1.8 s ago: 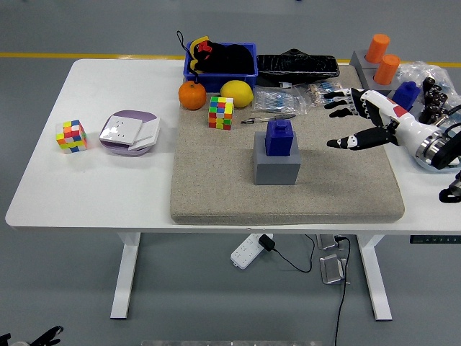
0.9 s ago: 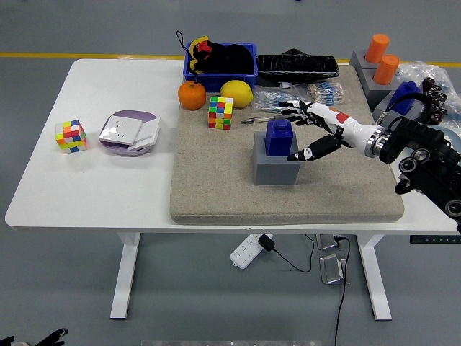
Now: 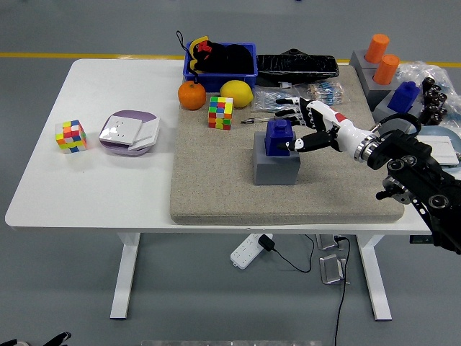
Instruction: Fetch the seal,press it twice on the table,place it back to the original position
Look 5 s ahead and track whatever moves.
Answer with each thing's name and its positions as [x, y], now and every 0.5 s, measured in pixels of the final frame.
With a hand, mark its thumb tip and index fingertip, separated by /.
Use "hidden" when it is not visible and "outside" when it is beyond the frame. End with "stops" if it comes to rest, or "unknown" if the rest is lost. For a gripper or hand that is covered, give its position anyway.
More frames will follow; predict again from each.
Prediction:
blue seal: [279, 138] [279, 138] [280, 138] [277, 138] [280, 127] [311, 123] [331, 138] [334, 158] [331, 165] [324, 144] [299, 113]
right robot hand: [278, 146]/[277, 101] [274, 148]/[274, 107] [273, 148]/[272, 114] [271, 146]/[268, 117] [274, 134]/[271, 105] [304, 128]/[303, 100] [324, 142]/[325, 116] [327, 162]/[329, 137] [324, 169]/[326, 145] [315, 150]/[318, 123] [292, 120]/[294, 89]

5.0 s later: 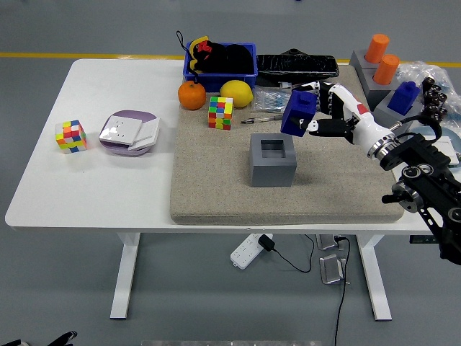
blue seal: [299, 113] [272, 132] [270, 132] [271, 134] [273, 136] [272, 137] stops
right robot hand: [292, 120]/[294, 89] [266, 139]/[262, 111] [264, 140]/[259, 112] [264, 142]/[257, 114] [266, 144]/[259, 117] [265, 144]/[259, 118] [264, 148]/[256, 122] [264, 149]/[256, 123] [264, 150]/[257, 124] [266, 152]/[258, 126] [266, 156]/[257, 121]

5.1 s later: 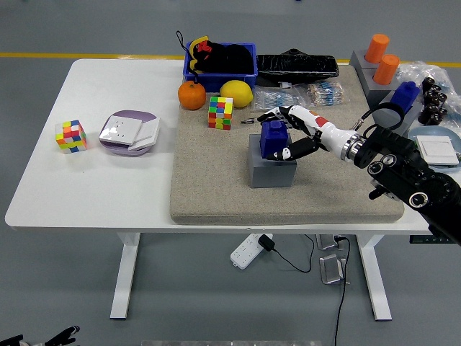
right robot hand: [267, 157]/[257, 120] [268, 154]/[258, 115] [269, 147]/[265, 102] [308, 142]/[311, 99] [377, 138]/[389, 92] outside outside outside outside outside outside
left robot hand: [22, 337]/[79, 329] [22, 337]/[79, 329] [20, 339]/[77, 331] [20, 339]/[78, 332] [20, 339]/[77, 331] [18, 341]/[74, 331] [13, 340]/[70, 332] [10, 338]/[67, 330] stops

